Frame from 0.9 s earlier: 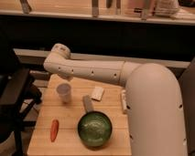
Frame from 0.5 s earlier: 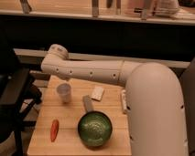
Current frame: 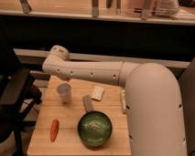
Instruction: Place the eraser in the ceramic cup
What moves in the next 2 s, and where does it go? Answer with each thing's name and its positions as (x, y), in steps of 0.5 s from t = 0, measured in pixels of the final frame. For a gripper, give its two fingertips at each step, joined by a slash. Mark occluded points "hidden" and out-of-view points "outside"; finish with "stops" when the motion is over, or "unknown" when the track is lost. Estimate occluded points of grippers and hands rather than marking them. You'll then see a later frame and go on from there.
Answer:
robot's right gripper: (69, 81)/(68, 81) (71, 84)/(67, 80) (71, 84)/(68, 81) (70, 85)/(67, 82) (71, 86)/(66, 82)

